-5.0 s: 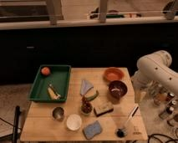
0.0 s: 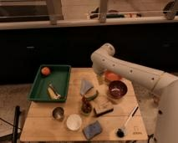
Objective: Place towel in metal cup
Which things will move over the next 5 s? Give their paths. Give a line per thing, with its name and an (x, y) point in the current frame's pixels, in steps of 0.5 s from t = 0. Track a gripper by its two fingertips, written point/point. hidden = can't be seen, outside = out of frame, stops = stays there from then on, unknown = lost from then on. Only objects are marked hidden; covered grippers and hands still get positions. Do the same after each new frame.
robot's right gripper: (101, 84)/(94, 68) (100, 83)/(92, 68) (99, 83)/(92, 69) (99, 84)/(91, 70) (99, 85)/(91, 72) (98, 86)/(90, 72) (97, 86)/(89, 73) (96, 86)/(87, 73) (93, 88)/(83, 75) (90, 89)/(80, 78) (86, 89)/(82, 84)

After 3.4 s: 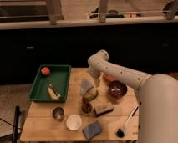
light blue-gray towel: (86, 87) (86, 87) (86, 87) (84, 87) (83, 86) (83, 86) (81, 87) (79, 87) (78, 87) (76, 87) (74, 88)
robot's right gripper: (96, 86)/(88, 73) (93, 87)/(83, 75) (91, 89)/(81, 77) (87, 89)/(81, 83) (84, 88)/(83, 87) (84, 88)/(84, 87) (85, 87)/(85, 87) (85, 83)/(84, 82) (84, 83)/(83, 82) (83, 82)/(81, 81) (81, 82)/(79, 81)

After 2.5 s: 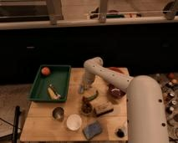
light blue-gray towel: (83, 86) (81, 87) (79, 87) (78, 87) (76, 87) (74, 88) (73, 88) (71, 88) (70, 88) (67, 90) (65, 93)
robot's right gripper: (84, 88)/(84, 87) (85, 87)/(85, 87) (85, 83)/(84, 82) (84, 83)/(83, 82) (83, 82)/(81, 81) (81, 82)/(79, 81) (79, 84)/(77, 83) (76, 86)/(74, 86) (74, 89)/(72, 88) (72, 90)/(70, 90) (69, 92)/(67, 92)

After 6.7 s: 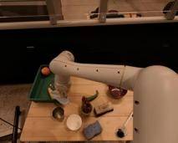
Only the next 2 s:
light blue-gray towel: (60, 97) (58, 99) (58, 100) (56, 103) (55, 107)
robot's right gripper: (64, 97)/(62, 97) (63, 98)/(61, 99) (62, 99)/(60, 99) (60, 101)/(58, 102) (57, 104)/(55, 105)

